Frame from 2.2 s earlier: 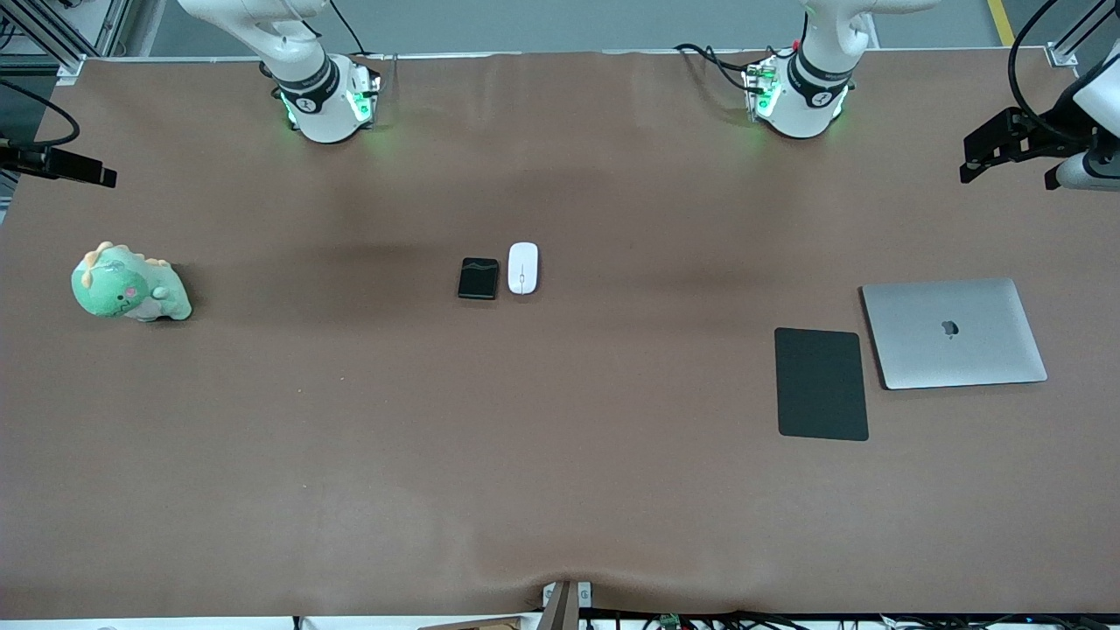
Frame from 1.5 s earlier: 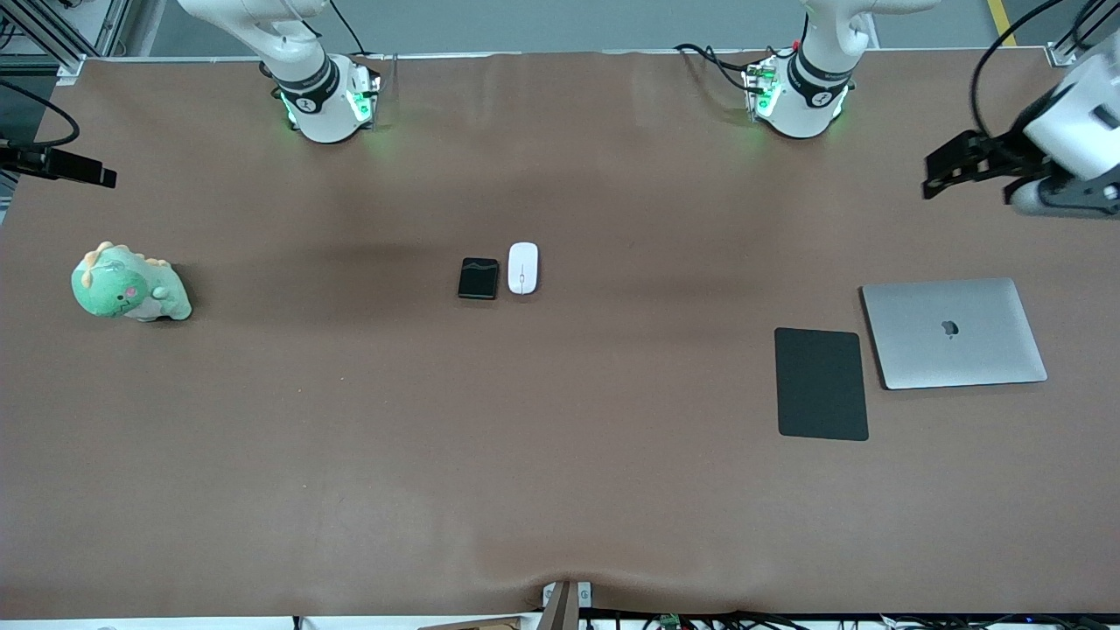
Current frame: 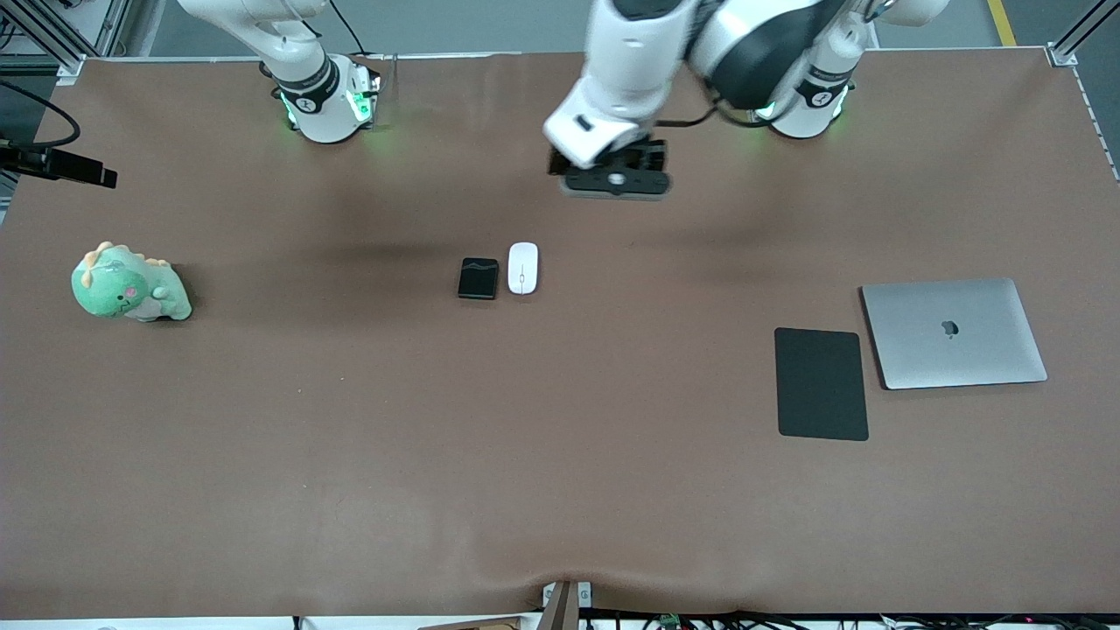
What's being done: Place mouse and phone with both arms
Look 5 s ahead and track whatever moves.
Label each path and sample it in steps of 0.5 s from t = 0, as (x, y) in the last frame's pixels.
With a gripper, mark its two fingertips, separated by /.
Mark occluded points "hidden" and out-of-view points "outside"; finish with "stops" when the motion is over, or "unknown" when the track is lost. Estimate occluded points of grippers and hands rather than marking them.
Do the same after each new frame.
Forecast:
robot's left gripper: (570, 185)/(630, 188) (498, 197)/(549, 195) (488, 230)/(535, 229) (495, 255)/(541, 255) (504, 282)/(549, 281) (501, 271)/(544, 272) (502, 266)/(544, 268) (504, 267)/(542, 268) (510, 269)/(536, 270) (520, 270)/(548, 269) (565, 286)/(597, 283)
robot's right gripper: (49, 169)/(115, 180) (59, 175)/(124, 186) (62, 179)/(129, 189) (93, 192)/(159, 199) (110, 226)/(174, 232) (130, 247)/(192, 253) (162, 255)/(221, 260) (198, 269)/(255, 272) (229, 274)/(283, 277) (266, 281)/(320, 285) (311, 290)/(363, 292)

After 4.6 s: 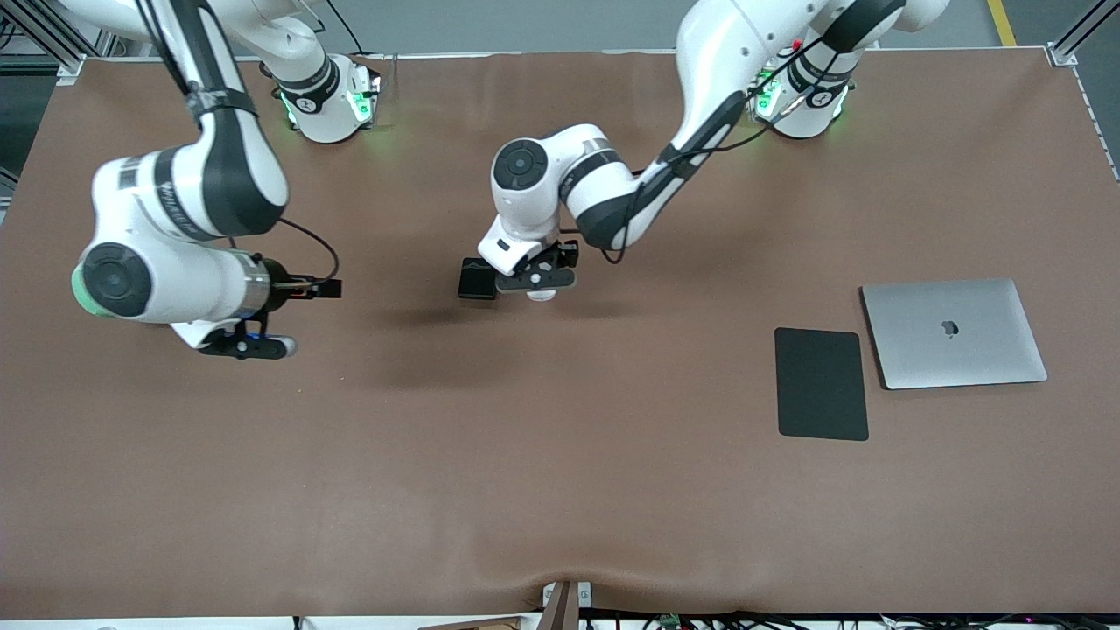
white computer mouse: (541, 275) hidden hidden (742, 324) (799, 338) (822, 358) (821, 375) (819, 384) (823, 391) stops
robot's left gripper: (525, 273)/(555, 271) (588, 294)/(621, 291) (655, 316)/(690, 313) (711, 327)/(746, 328) (786, 343)/(821, 346) (807, 363)/(840, 368) (808, 376)/(838, 382) (805, 380)/(834, 387) (810, 389)/(839, 396) (811, 391)/(841, 398) (805, 394)/(850, 404)
robot's right gripper: (285, 285)/(338, 288) (321, 292)/(372, 294) (352, 295)/(401, 296) (380, 300)/(428, 301) (417, 306)/(463, 308) (438, 300)/(482, 301) (454, 285)/(497, 285) (460, 279)/(502, 280) (460, 278)/(502, 279) (464, 279)/(499, 280) (448, 283)/(483, 286)

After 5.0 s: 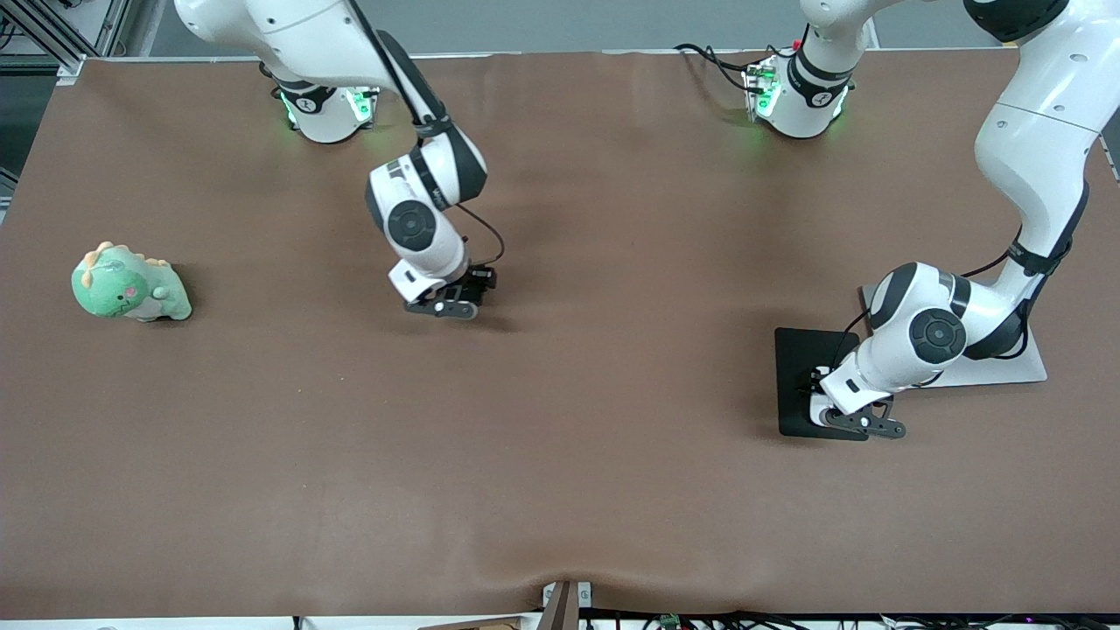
small black phone: (467, 287) (410, 297) (375, 295) (339, 293) (305, 291) (281, 290) (272, 290) stops
robot's left gripper: (805, 394)/(850, 404) (814, 401)/(864, 411) (834, 384)/(891, 392) (845, 351)/(907, 353) (883, 307)/(949, 305) (923, 247)/(996, 249) (936, 221)/(1012, 223) (945, 210)/(1023, 215) (943, 211)/(1020, 217) (948, 217)/(1026, 225) (952, 218)/(1030, 226)
robot's right gripper: (449, 283)/(484, 286) (395, 292)/(431, 299) (363, 289)/(398, 298) (325, 286)/(361, 294) (287, 290)/(321, 294) (265, 288)/(298, 291) (253, 291)/(287, 293) (245, 294)/(287, 296) (227, 302)/(271, 302) (186, 295)/(235, 294) (109, 316)/(167, 309)

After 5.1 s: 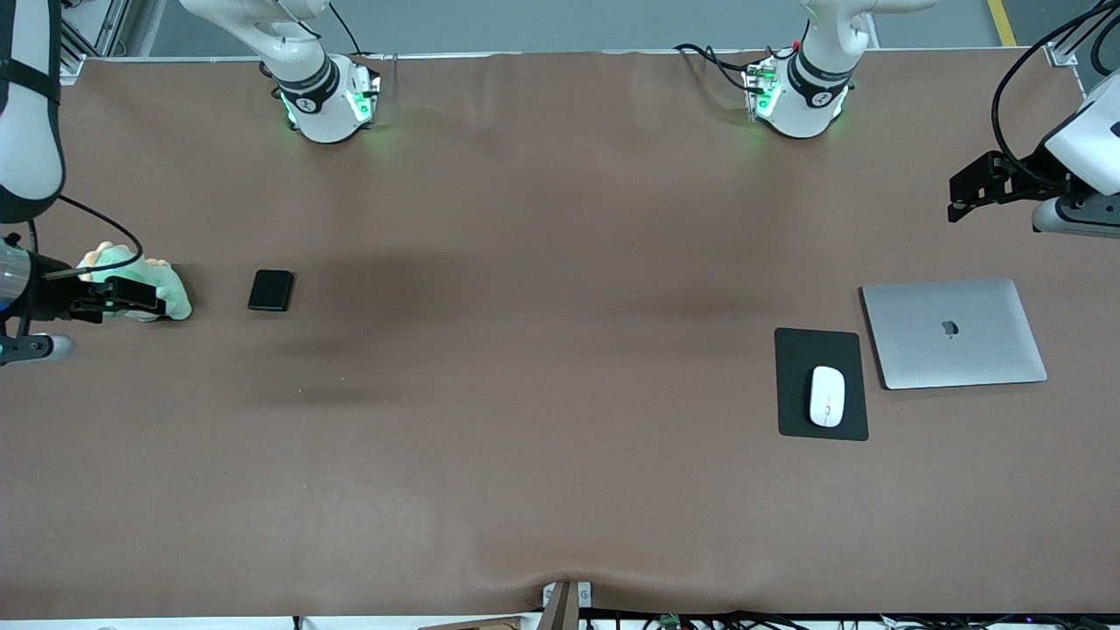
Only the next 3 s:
robot's right gripper: (103, 317)/(162, 309) (27, 309)/(98, 299) (10, 242)/(85, 228) (33, 190)/(107, 175) (69, 171)/(140, 161) (58, 179)/(130, 171) (55, 179)/(127, 171)

